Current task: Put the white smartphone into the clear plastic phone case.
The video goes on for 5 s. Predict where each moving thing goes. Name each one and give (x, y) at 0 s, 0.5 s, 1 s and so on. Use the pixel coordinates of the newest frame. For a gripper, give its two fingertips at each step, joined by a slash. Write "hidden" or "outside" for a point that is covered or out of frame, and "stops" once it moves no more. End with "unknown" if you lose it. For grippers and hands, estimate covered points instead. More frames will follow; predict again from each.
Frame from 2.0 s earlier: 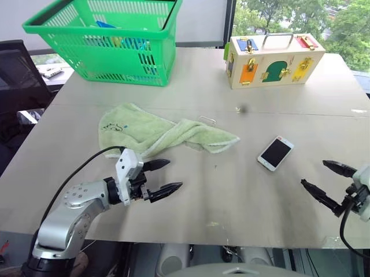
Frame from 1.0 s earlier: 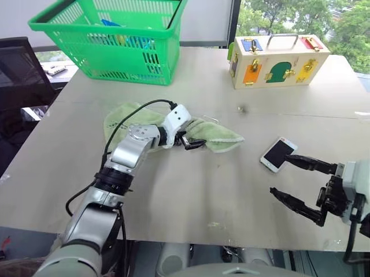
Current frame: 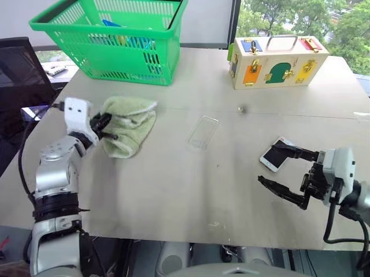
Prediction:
clear plastic phone case: (203, 133) (204, 132) (205, 132) (203, 131) (202, 130) (207, 131) (211, 134) (210, 136) (209, 133) (209, 150) (217, 160)
left gripper: (109, 115)/(112, 117) (113, 107)/(117, 108) (149, 119)/(160, 131) (189, 131)/(194, 148) (208, 135)/(208, 143) (219, 128)/(221, 133) (206, 118)/(210, 132) (205, 128)/(202, 148) (203, 138)/(203, 140) (205, 156)/(206, 158) (214, 168)/(214, 170)
right gripper: (271, 146)/(258, 177) (268, 142)/(254, 173) (266, 145)/(252, 175) (272, 153)/(256, 183) (272, 153)/(255, 184) (269, 153)/(251, 184) (270, 155)/(251, 185) (271, 156)/(251, 185) (275, 156)/(253, 185) (271, 156)/(251, 184) (269, 160)/(250, 184)

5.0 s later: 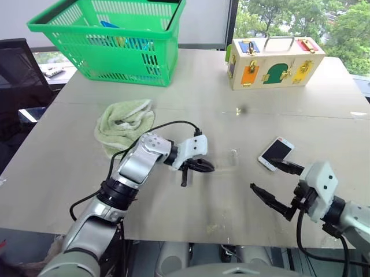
light green towel: (123, 126) (124, 127) (121, 128) (121, 128) (116, 130) (109, 133) (95, 140) (100, 137) (107, 134) (110, 133) (114, 131)
clear plastic phone case: (217, 160) (217, 160) (215, 159) (216, 160) (211, 160) (206, 160) (195, 159) (200, 161) (205, 161) (208, 161) (211, 161)
white smartphone: (276, 154) (276, 154) (275, 153) (275, 154) (271, 152) (264, 150) (252, 144) (250, 148) (261, 156) (269, 163) (272, 166)
left gripper: (214, 168)/(214, 170) (216, 164)/(215, 171) (209, 141)/(214, 167) (204, 120)/(214, 145) (214, 128)/(220, 153) (213, 129)/(220, 153) (214, 131)/(221, 154) (206, 132)/(214, 152) (199, 131)/(207, 152) (190, 130)/(201, 151) (180, 134)/(191, 156)
right gripper: (269, 160)/(250, 184) (271, 164)/(251, 188) (286, 140)/(259, 153) (285, 151)/(266, 147) (280, 155)/(263, 147) (273, 153)/(255, 146) (261, 147)/(242, 142) (258, 148)/(239, 148) (268, 151)/(251, 158) (273, 153)/(258, 166) (278, 158)/(260, 173)

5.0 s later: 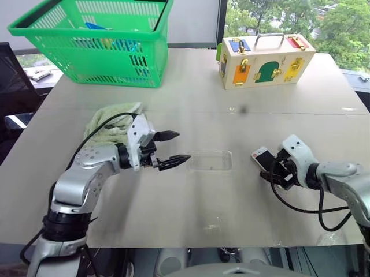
white smartphone: (272, 166) (269, 164) (223, 150) (214, 162) (213, 159) stops
left gripper: (180, 134)/(191, 156) (184, 138)/(190, 166) (161, 148)/(170, 171) (157, 156)/(168, 178) (158, 156)/(169, 178) (161, 158)/(171, 181) (163, 158)/(174, 180) (164, 158)/(176, 181) (168, 160)/(174, 173) (171, 162)/(173, 164) (178, 160)/(179, 163)
right gripper: (278, 158)/(260, 173) (277, 159)/(260, 173) (224, 140)/(220, 162) (217, 151)/(214, 171) (216, 150)/(213, 169) (215, 150)/(214, 170) (216, 148)/(214, 168) (221, 143)/(217, 161) (210, 147)/(207, 158) (198, 152)/(197, 155) (215, 148)/(214, 150)

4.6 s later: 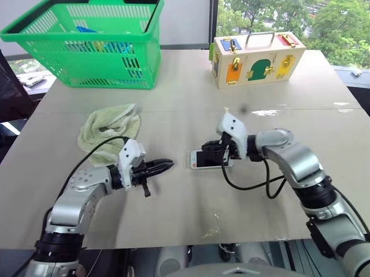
light green towel: (108, 133) (112, 131) (116, 130) (118, 129) (116, 130) (115, 130) (113, 131) (111, 132) (112, 132) (115, 136) (116, 137)
left gripper: (173, 161)/(175, 164) (179, 160)/(181, 163) (185, 159)/(187, 162) (189, 159)/(191, 162) (189, 159)/(190, 162) (188, 158)/(189, 161) (193, 157)/(195, 161) (202, 157)/(203, 160) (201, 159)/(202, 162) (198, 162)/(200, 165) (199, 163)/(200, 166)
right gripper: (202, 145)/(201, 148) (219, 148)/(218, 151) (235, 151)/(234, 153) (243, 153)/(242, 155) (234, 154)/(233, 156) (232, 155)/(231, 157) (231, 150)/(230, 152) (228, 144)/(228, 147) (223, 152)/(222, 155) (222, 154)/(221, 157) (227, 158)/(226, 161)

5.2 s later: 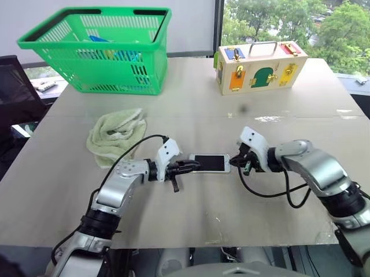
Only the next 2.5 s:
left gripper: (199, 163)/(201, 166) (201, 160)/(202, 163) (200, 160)/(202, 163) (200, 160)/(202, 163) (200, 162)/(202, 165) (195, 153)/(197, 156)
right gripper: (230, 160)/(230, 163) (227, 174)/(227, 177) (225, 169)/(225, 172) (224, 165)/(223, 168) (216, 158)/(215, 161) (224, 145)/(220, 150)

